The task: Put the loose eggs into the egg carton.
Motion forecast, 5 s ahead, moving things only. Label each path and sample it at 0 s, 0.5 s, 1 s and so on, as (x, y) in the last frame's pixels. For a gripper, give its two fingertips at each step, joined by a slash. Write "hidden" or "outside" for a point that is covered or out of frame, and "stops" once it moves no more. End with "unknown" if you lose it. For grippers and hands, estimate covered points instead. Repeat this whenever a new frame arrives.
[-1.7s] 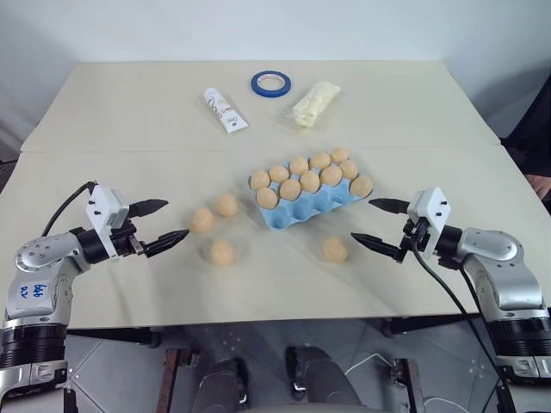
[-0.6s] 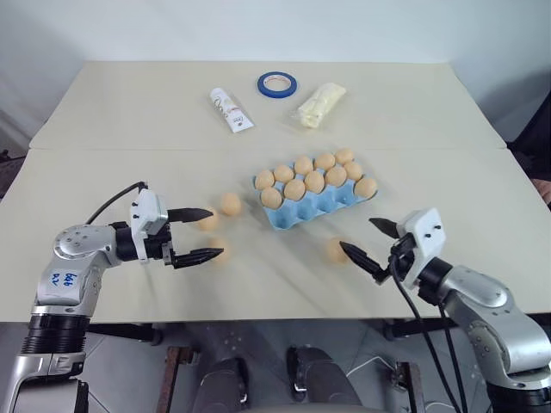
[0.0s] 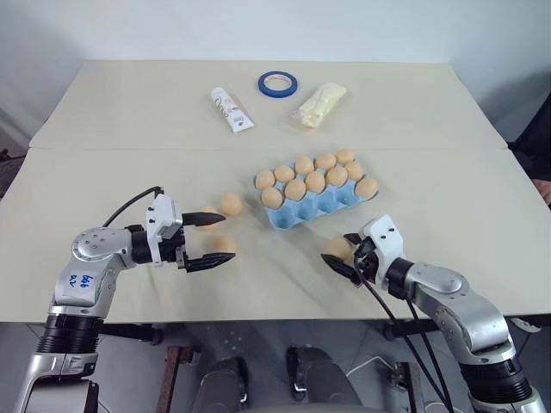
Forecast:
brown egg: (338, 250) (343, 219) (347, 188) (347, 186) (346, 192) (345, 193) (348, 194) (349, 194) (347, 194) (349, 194) (353, 194)
brown egg: (225, 248) (223, 247) (222, 246) (223, 253) (223, 251) (223, 250) (224, 251) (225, 251) (229, 250) (245, 241) (274, 213)
left gripper: (226, 218)/(236, 255) (226, 216)/(236, 253) (226, 215)/(237, 252) (221, 205)/(235, 243) (216, 202)/(232, 239) (182, 193)/(209, 221) (162, 222)/(197, 242) (184, 238)/(220, 256) (226, 231)/(255, 248) (241, 226)/(261, 238) (272, 200)/(290, 211)
right gripper: (343, 235)/(321, 254) (349, 208)/(327, 223) (354, 180)/(333, 193) (352, 172)/(328, 189) (352, 171)/(324, 194) (359, 186)/(339, 217) (350, 207)/(342, 244) (347, 217)/(346, 256) (350, 219)/(347, 258) (356, 218)/(351, 256) (365, 216)/(359, 254)

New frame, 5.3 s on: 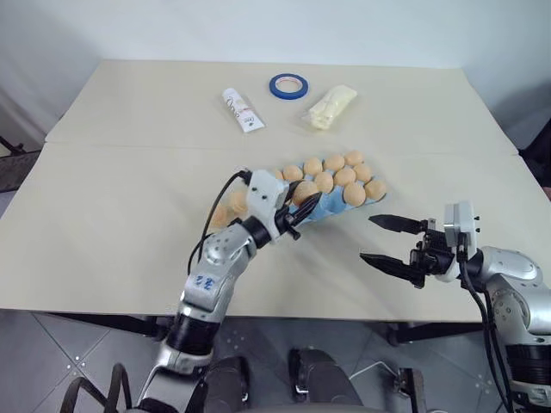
brown egg: (305, 194) (316, 198) (327, 201) (333, 203) stops
brown egg: (217, 216) (214, 217) (212, 218) (214, 218) (216, 216) (215, 214) (214, 215) (214, 217) (218, 219) (267, 203) (302, 196)
left gripper: (302, 181)/(322, 193) (313, 170)/(337, 188) (323, 160)/(352, 184) (273, 185)/(303, 210) (197, 217)/(228, 239) (204, 191)/(235, 212) (217, 182)/(247, 200) (211, 203)/(238, 219) (212, 212)/(233, 219) (261, 195)/(284, 204) (294, 185)/(319, 196)
right gripper: (368, 218)/(360, 255) (372, 215)/(361, 251) (376, 213)/(362, 247) (376, 213)/(361, 245) (370, 208)/(358, 242) (369, 208)/(357, 242) (368, 213)/(356, 247) (369, 213)/(356, 247) (371, 213)/(358, 247) (375, 213)/(362, 247) (379, 217)/(365, 251)

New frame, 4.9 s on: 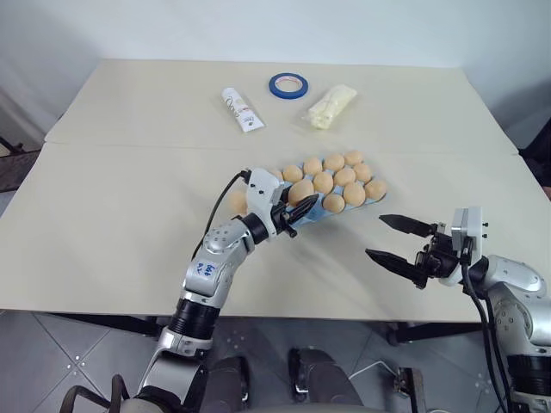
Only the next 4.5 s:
brown egg: (300, 194) (307, 205) (309, 209) stops
brown egg: (239, 203) (239, 203) (238, 203) (240, 202) (239, 203) (236, 201) (246, 191) (273, 195) (287, 211) (289, 216)
left gripper: (294, 186)/(319, 194) (294, 184)/(321, 203) (244, 199)/(272, 220) (184, 214)/(215, 230) (206, 184)/(234, 199) (229, 182)/(249, 194) (249, 178)/(264, 191) (278, 182)/(290, 200) (287, 179)/(304, 204) (237, 189)/(258, 216)

